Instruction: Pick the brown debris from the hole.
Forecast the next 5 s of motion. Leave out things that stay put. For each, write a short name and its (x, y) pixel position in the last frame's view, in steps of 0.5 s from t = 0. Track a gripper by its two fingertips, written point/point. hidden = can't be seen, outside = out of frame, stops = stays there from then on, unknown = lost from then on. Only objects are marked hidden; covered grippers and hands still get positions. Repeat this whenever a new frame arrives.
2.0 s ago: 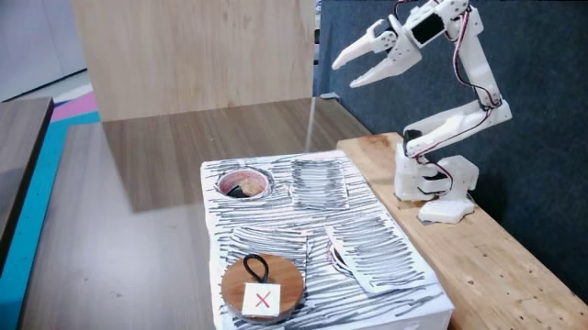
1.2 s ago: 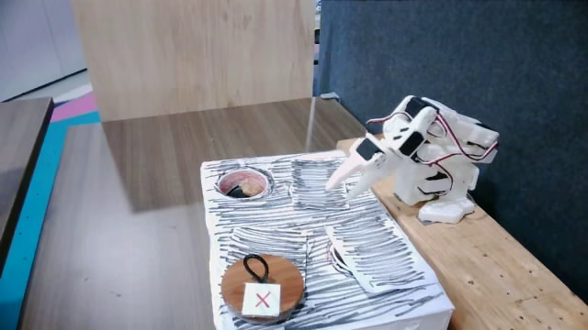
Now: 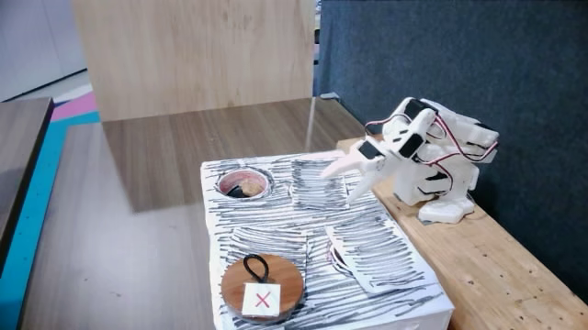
gripper: (345, 202)/(324, 193) (345, 204)/(342, 203) (345, 203)/(325, 196) (344, 204)/(337, 202) (345, 203)/(344, 203) stops

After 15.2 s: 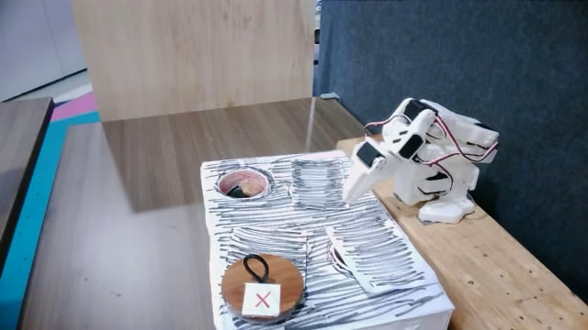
gripper: (345, 203)/(344, 203) (345, 203)/(344, 203) (345, 203)/(344, 203) (345, 203)/(344, 203) (345, 203)/(344, 203) (345, 203)/(344, 203) (345, 203)/(344, 203) (345, 203)/(344, 203) (345, 203)/(344, 203) (342, 201)/(341, 201) (312, 149)/(312, 148)

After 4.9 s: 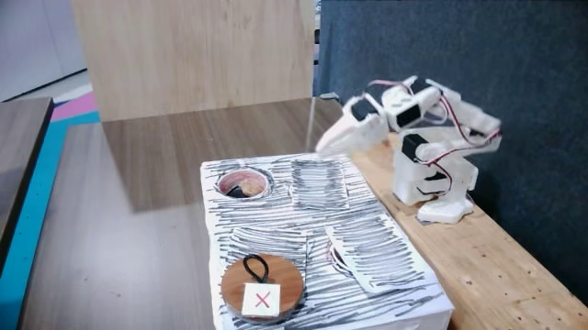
brown debris: (250, 187) (250, 187) (250, 187) (250, 187) (250, 187) (250, 187) (250, 187) (249, 190) (251, 190) (252, 188) (257, 153)
gripper: (318, 156)/(318, 155) (278, 124)/(277, 123) (277, 124)/(275, 124) (251, 155)/(249, 155) (251, 170)/(236, 168) (255, 180)/(240, 180) (249, 179)/(234, 176) (256, 191)/(241, 189) (257, 196)/(245, 195) (257, 195)/(254, 195) (246, 148)/(243, 147)

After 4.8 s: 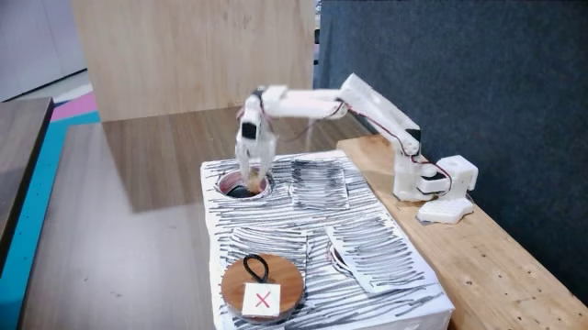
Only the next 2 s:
brown debris: (253, 184) (263, 107) (291, 126) (288, 161) (284, 196)
gripper: (255, 185)/(252, 185) (262, 110)/(259, 109) (291, 128)/(288, 128) (304, 132)/(300, 132) (303, 133)/(286, 131)

